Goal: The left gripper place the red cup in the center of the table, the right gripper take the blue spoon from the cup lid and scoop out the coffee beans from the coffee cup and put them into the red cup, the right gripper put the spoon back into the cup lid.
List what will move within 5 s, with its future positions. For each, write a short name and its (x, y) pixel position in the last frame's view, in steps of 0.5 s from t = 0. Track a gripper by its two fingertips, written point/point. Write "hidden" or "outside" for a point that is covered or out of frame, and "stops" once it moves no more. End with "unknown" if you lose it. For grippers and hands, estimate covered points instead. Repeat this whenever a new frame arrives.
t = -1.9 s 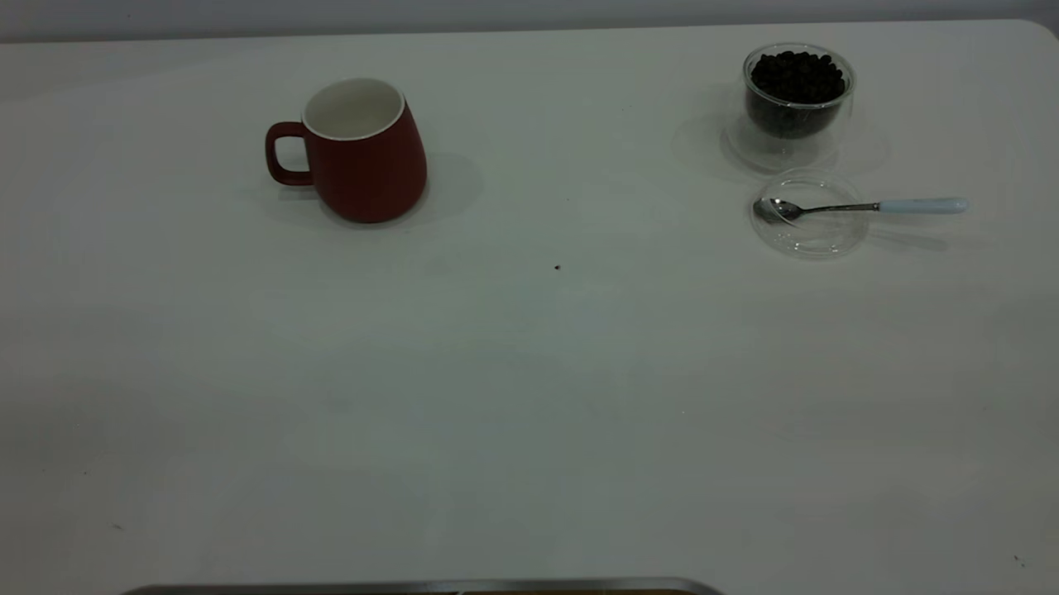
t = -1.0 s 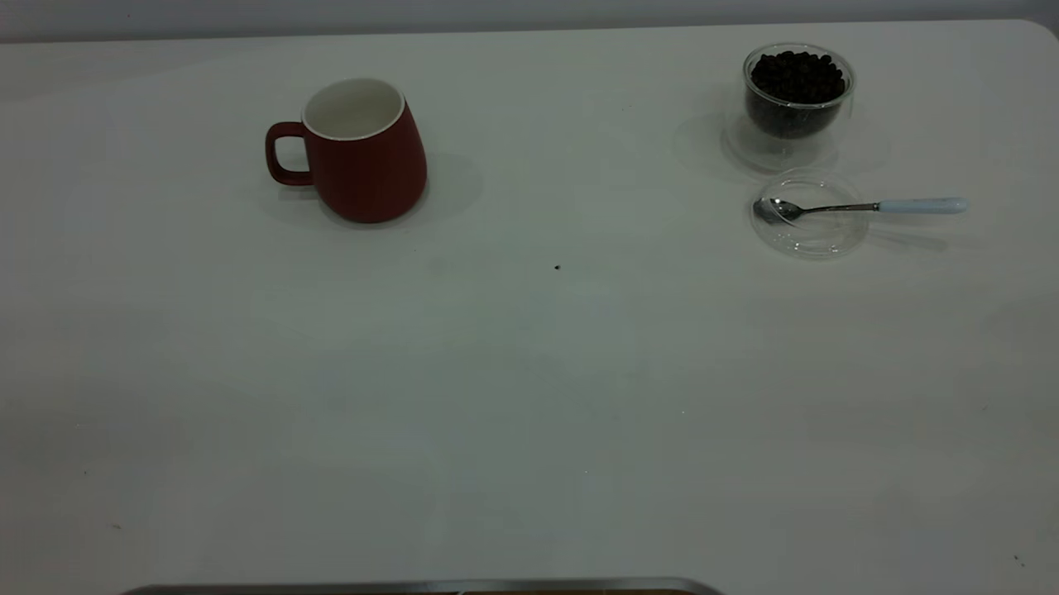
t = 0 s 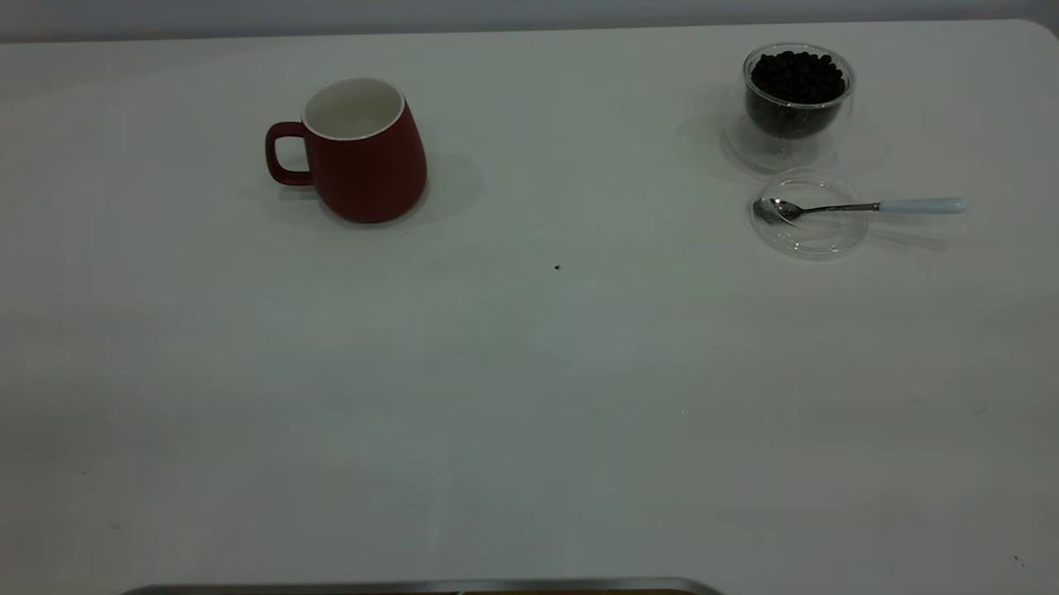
red mug: (357, 150) (357, 150) (357, 150) (357, 150) (357, 150) (357, 150) (357, 150) (358, 150) (360, 149) (429, 156) (510, 164)
robot's left gripper: outside outside outside outside outside outside/(109, 14) (194, 30)/(190, 90) (262, 75)/(257, 133) (296, 95)/(291, 153) (347, 96)/(341, 155) (466, 101)/(453, 164)

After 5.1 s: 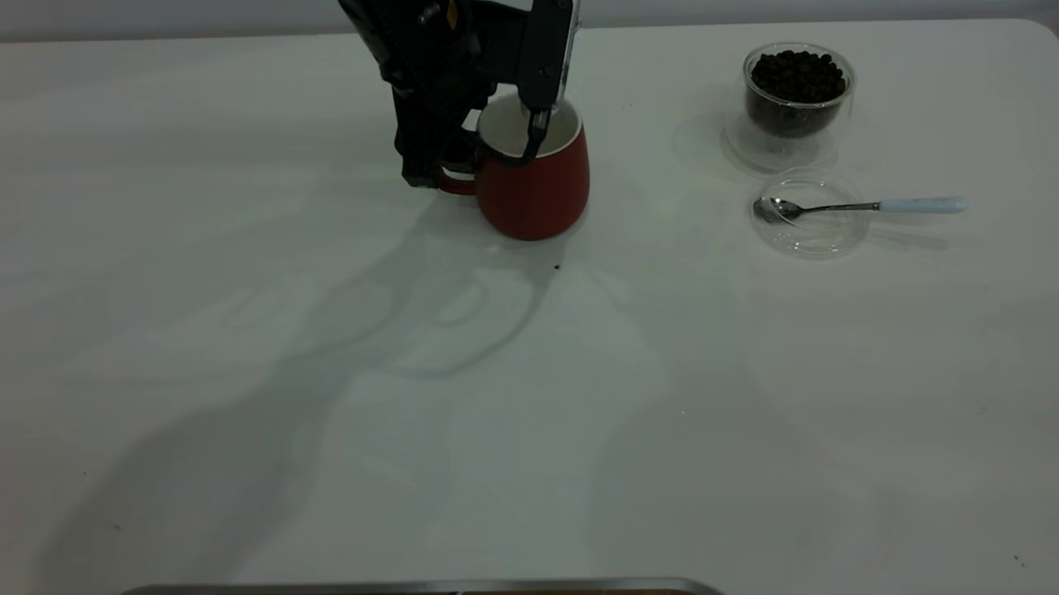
robot's left gripper: (473, 98)/(461, 162) outside outside outside outside outside outside outside stops

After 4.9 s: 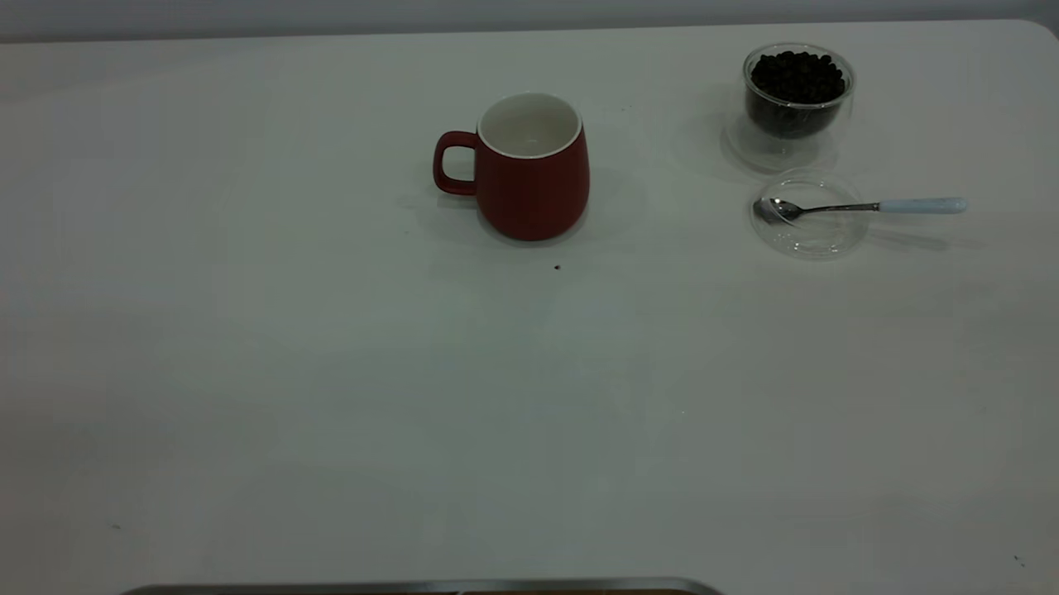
robot's right gripper: outside outside outside/(1047, 25) (990, 76)/(1030, 142) (956, 147)/(986, 210) (985, 176)/(1009, 236) (965, 193)/(990, 244) (956, 188)/(978, 235) (936, 175)/(957, 219) (911, 177)/(931, 215) (912, 197)/(921, 212)

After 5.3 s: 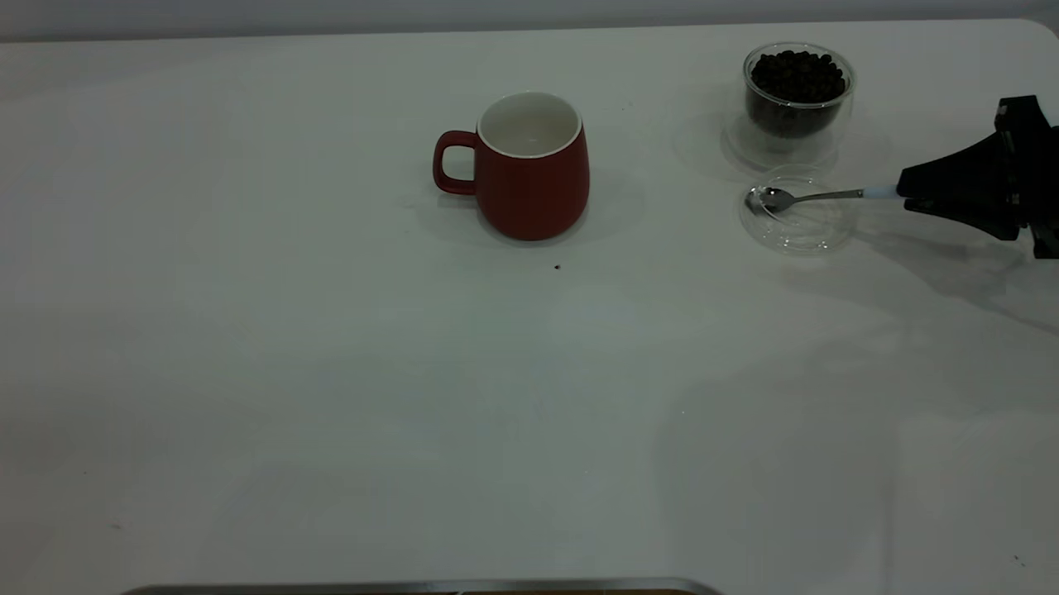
blue-handled spoon: (849, 195) (855, 170) (878, 105) (888, 24) (907, 25) (904, 54) (894, 69) (894, 70) (896, 68) (891, 54) (883, 33)
clear cup lid: (798, 213) (774, 212) stops
spoonful of coffee beans: (799, 78) (799, 78) (799, 78) (799, 78) (801, 78) (810, 79) (813, 78) (812, 76) (810, 74) (803, 56) (793, 31)
robot's right gripper: (908, 187)/(912, 197) (921, 157)/(924, 166) (960, 110)/(965, 119) (951, 0)/(958, 9) (968, 6)/(977, 13) (946, 53)/(955, 60) (933, 53)/(940, 62) (947, 49)/(952, 60) (949, 66)/(952, 78) (962, 56)/(963, 69) (959, 37)/(959, 51)

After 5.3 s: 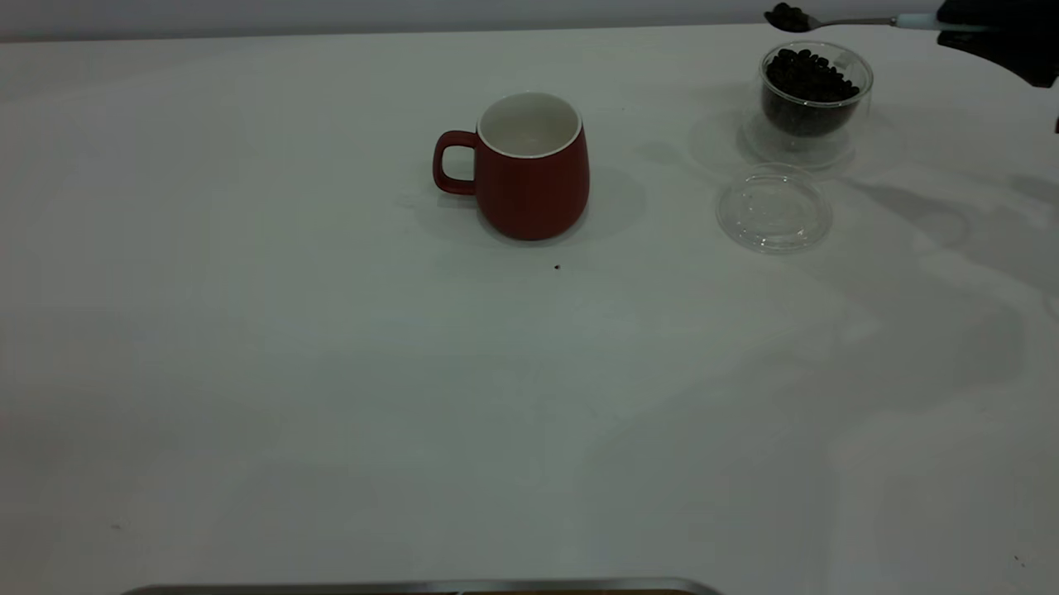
blue-handled spoon: (879, 21) (756, 38) (646, 79) (623, 95) (625, 100) (626, 90) (657, 45) (800, 84) (877, 140) (871, 159) (839, 175)
spoonful of coffee beans: (788, 17) (665, 40) (556, 88) hidden hidden hidden hidden hidden hidden hidden hidden
robot's right gripper: (950, 19)/(950, 33) (833, 28)/(834, 41) (717, 60)/(720, 73) (685, 64)/(690, 76) (688, 81)/(694, 89) (689, 85)/(694, 86) outside (880, 32)/(884, 45) (955, 127)/(962, 139) (926, 142)/(933, 153) (891, 160)/(896, 171)

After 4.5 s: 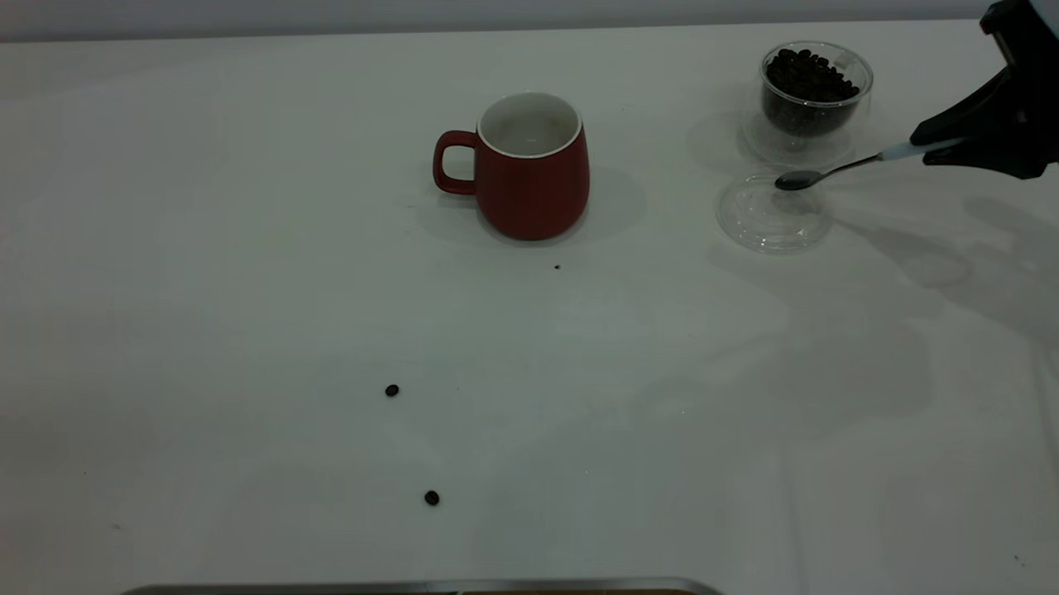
blue-handled spoon: (872, 159) (840, 175) (833, 175) (821, 188) (821, 190) (823, 196) (825, 203) stops
robot's right gripper: (927, 140)/(934, 152) (892, 160)/(897, 171) (887, 161)/(892, 172) (876, 177)/(881, 188) (879, 183)/(885, 194) (885, 191)/(898, 214) (881, 187)/(901, 223) (918, 178)/(951, 217) outside outside outside

